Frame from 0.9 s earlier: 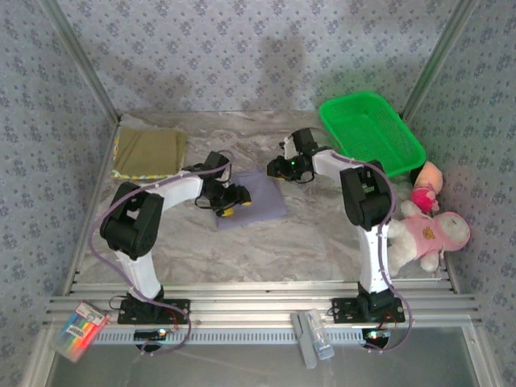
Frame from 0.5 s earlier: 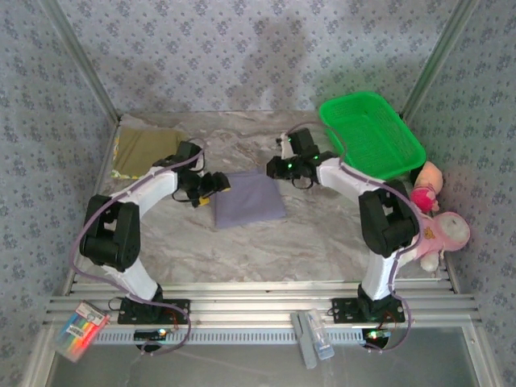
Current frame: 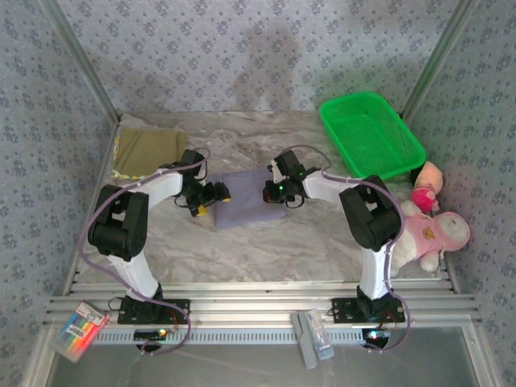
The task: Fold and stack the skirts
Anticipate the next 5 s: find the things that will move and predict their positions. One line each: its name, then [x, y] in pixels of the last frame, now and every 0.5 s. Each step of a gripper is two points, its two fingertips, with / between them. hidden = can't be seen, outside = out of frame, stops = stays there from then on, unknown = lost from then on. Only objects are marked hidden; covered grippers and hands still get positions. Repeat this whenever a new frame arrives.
folded purple skirt: [248, 198] [248, 198] [248, 198] [246, 197] [228, 185] [198, 164] [172, 143] [159, 135] [155, 141] [152, 146] [151, 148]
robot's left gripper: [208, 211]/[227, 200] [210, 212]/[226, 202] [215, 208]/[224, 204] [219, 207]/[219, 207] [204, 180]/[204, 180] [173, 151]/[173, 151] [159, 125]/[159, 125] [137, 130]/[137, 130] [122, 137]/[123, 137] [109, 142]/[124, 141] [100, 165]/[125, 148]
robot's right gripper: [265, 198]/[265, 198] [265, 200]/[265, 200] [265, 199]/[265, 199] [263, 198]/[266, 199] [278, 152]/[305, 152] [301, 146]/[330, 150] [306, 146]/[333, 154] [309, 147]/[336, 156] [313, 148]/[340, 158] [325, 153]/[353, 164] [350, 178]/[380, 186]

